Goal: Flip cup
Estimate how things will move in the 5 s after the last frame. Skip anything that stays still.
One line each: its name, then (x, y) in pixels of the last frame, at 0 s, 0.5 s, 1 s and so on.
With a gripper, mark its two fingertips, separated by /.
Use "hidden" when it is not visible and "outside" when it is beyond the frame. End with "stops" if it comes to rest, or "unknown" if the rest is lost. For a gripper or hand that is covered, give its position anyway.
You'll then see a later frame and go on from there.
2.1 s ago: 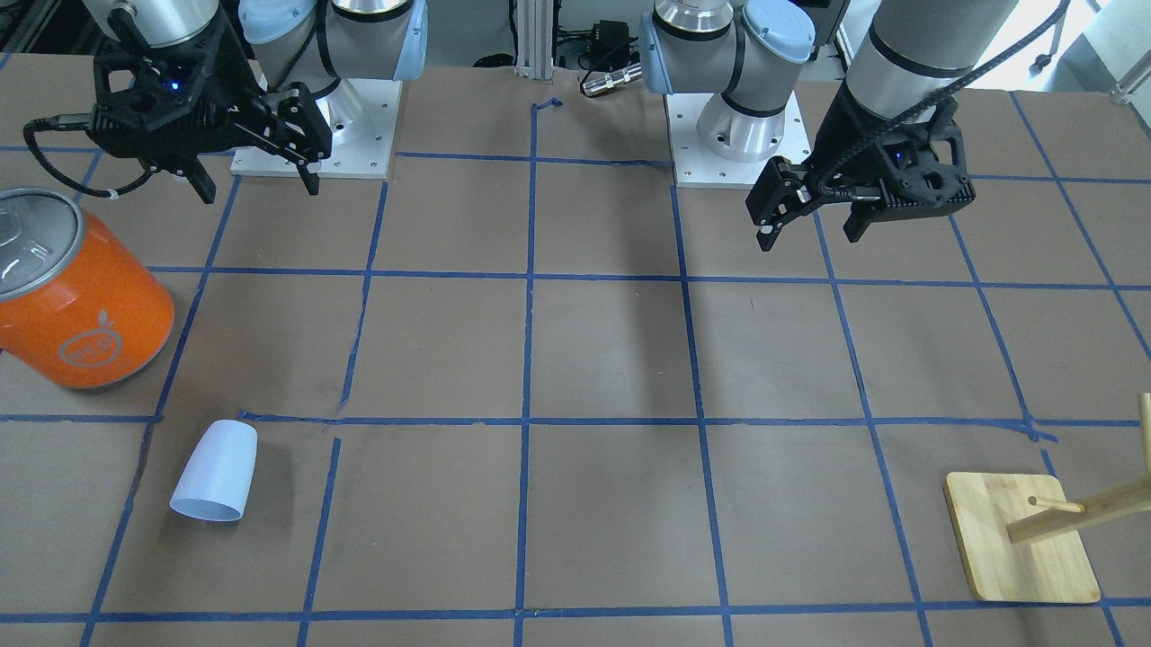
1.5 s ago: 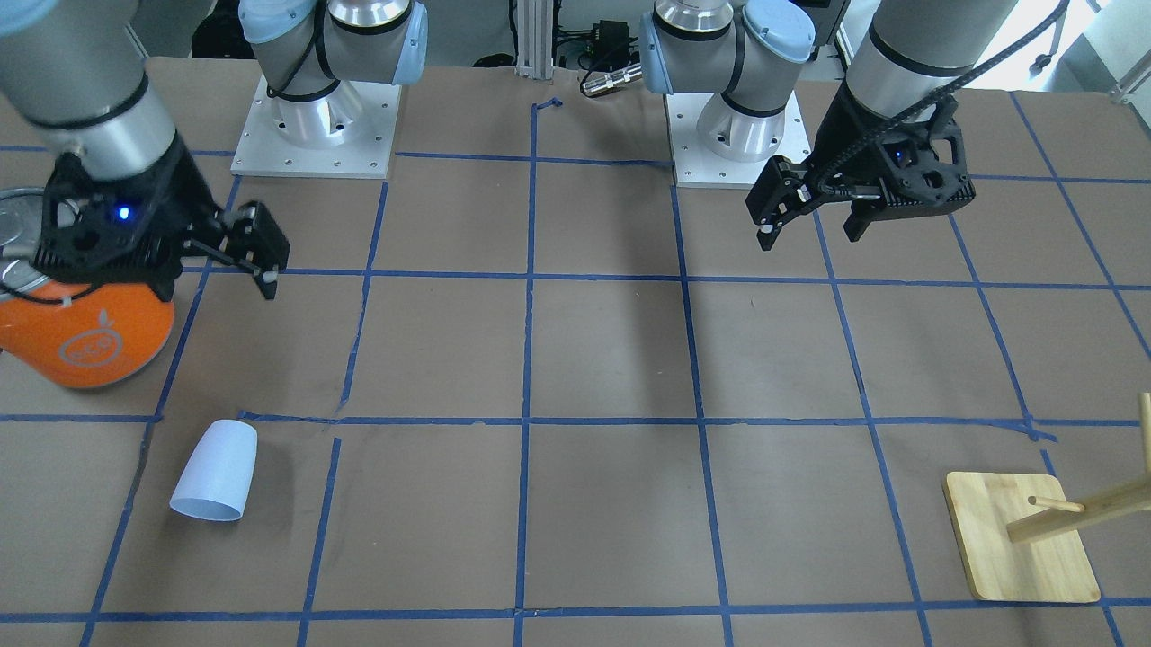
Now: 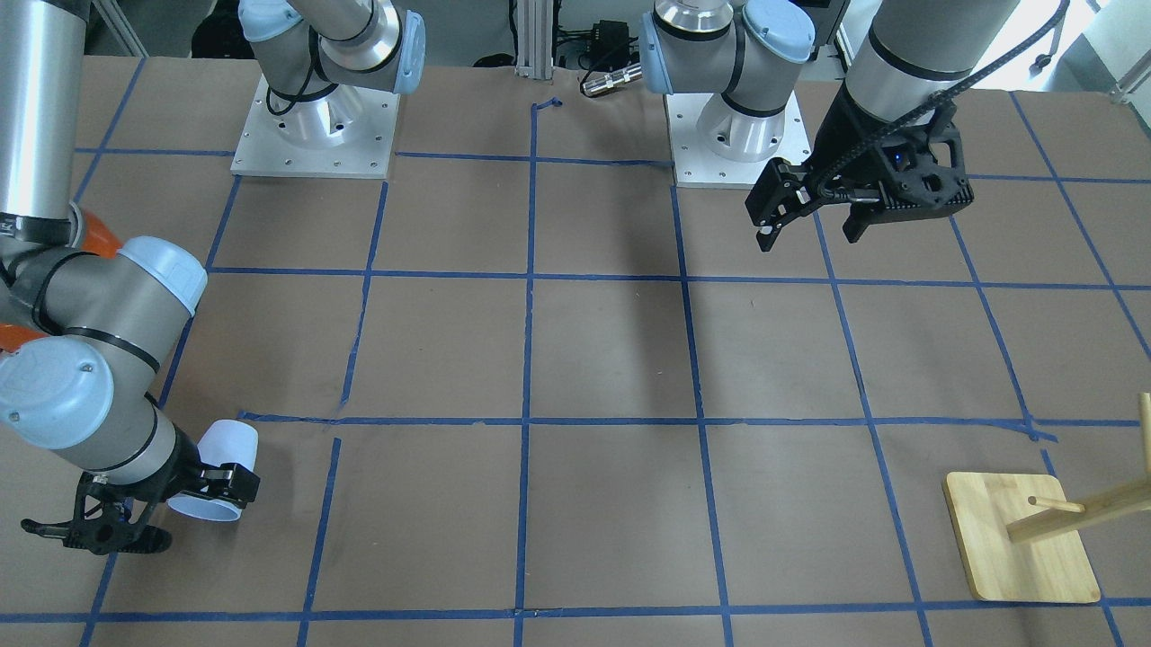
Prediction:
light blue cup: (216, 473) (241, 463) (267, 453) (402, 425) (539, 401) (556, 410) (560, 412) (564, 415) stops
robot's left gripper: (843, 238)/(764, 247) (843, 239)/(764, 248) (844, 240)/(765, 248) (853, 240)/(774, 249) (861, 241)/(782, 251) (862, 241)/(783, 252) (861, 242)/(782, 252) (860, 242)/(782, 252) (859, 241)/(780, 251) (855, 259)/(777, 267) (805, 338)/(733, 338)
robot's right gripper: (241, 500)/(167, 494) (243, 502)/(173, 497) (269, 486)/(200, 488) (497, 429)/(440, 457) (579, 391)/(546, 434) (591, 387)/(584, 437) (589, 388)/(594, 437) (590, 385)/(593, 442) (585, 380)/(574, 441) (524, 318)/(483, 377) (424, 237)/(355, 283)

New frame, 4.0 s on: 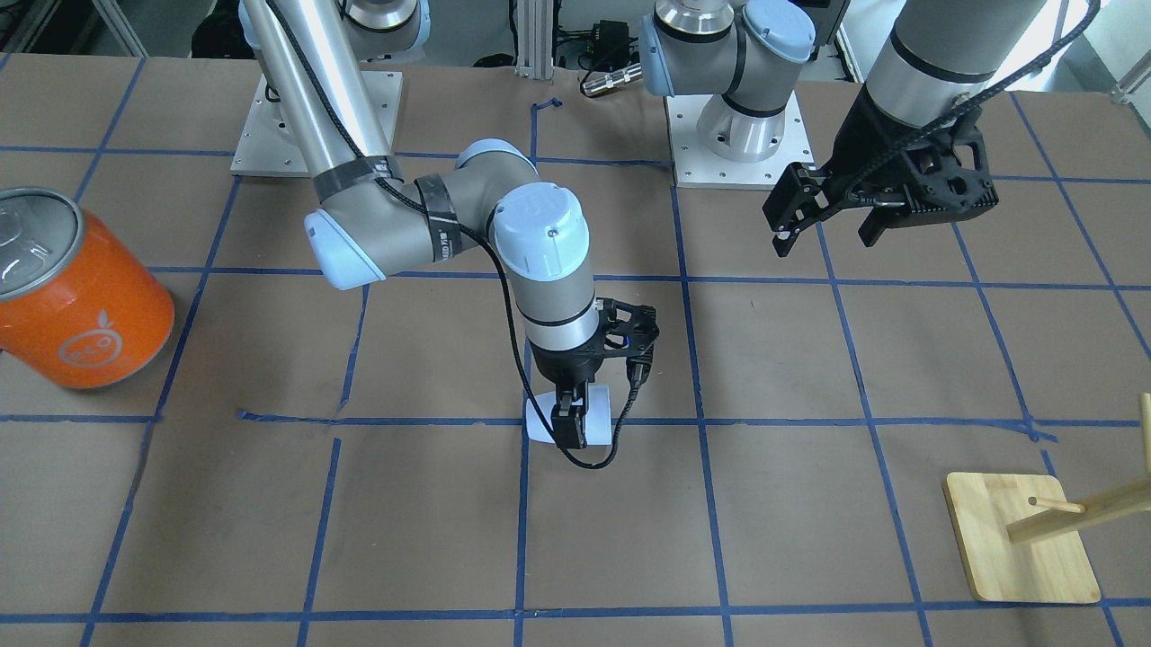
light blue cup: (568, 417) (568, 417) (568, 417) (568, 417) (570, 416) (572, 415) (574, 413) (649, 442) (726, 471) (786, 493) (795, 494)
robot's left gripper: (859, 241)/(781, 252) (855, 256)/(777, 264) (812, 332)/(739, 333) (703, 400)/(644, 397) (636, 411)/(581, 408) (605, 408)/(556, 409) (578, 413)/(560, 416) (584, 438)/(581, 439) (685, 475)/(681, 476) (771, 501)/(767, 502) (788, 507)/(784, 508)
robot's right gripper: (587, 381)/(578, 441) (528, 325)/(488, 384) (432, 240)/(365, 288) (348, 220)/(257, 246) (298, 225)/(198, 238) (270, 229)/(159, 240) (259, 234)/(146, 247) (235, 240)/(121, 251) (239, 245)/(128, 256) (248, 248)/(141, 260) (251, 246)/(144, 258)

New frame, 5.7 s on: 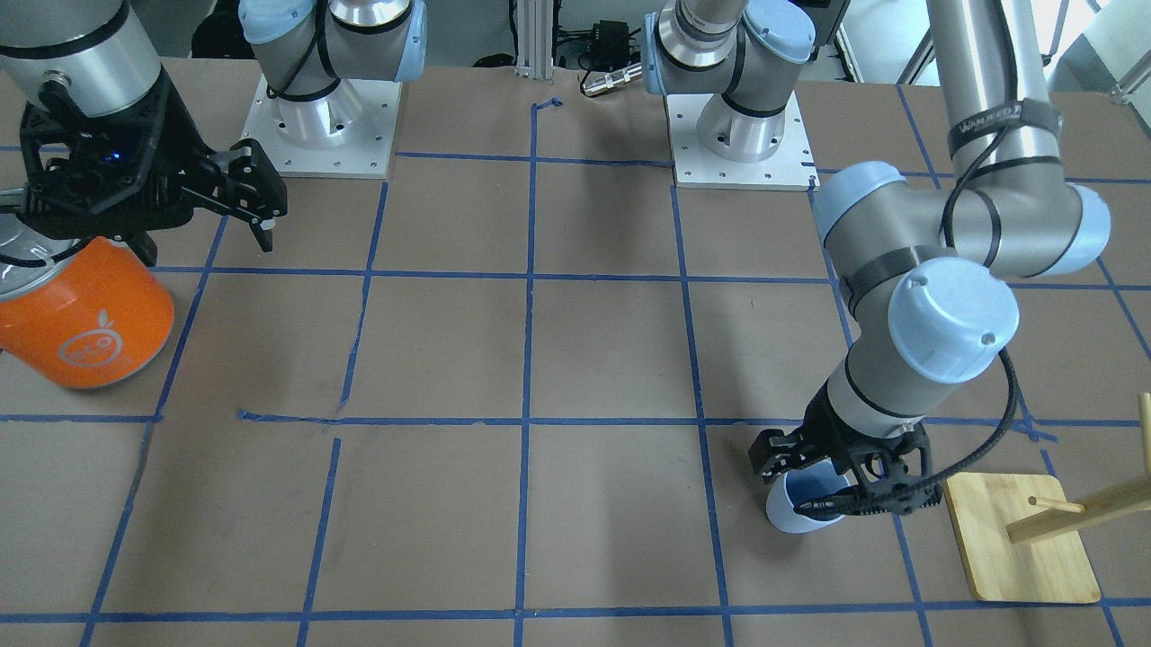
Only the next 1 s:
robot's left gripper: (831, 466)/(770, 475) (864, 336)/(781, 345) (862, 249)/(776, 256)
robot's right gripper: (266, 246)/(159, 258) (290, 249)/(182, 264) (294, 251)/(187, 266)

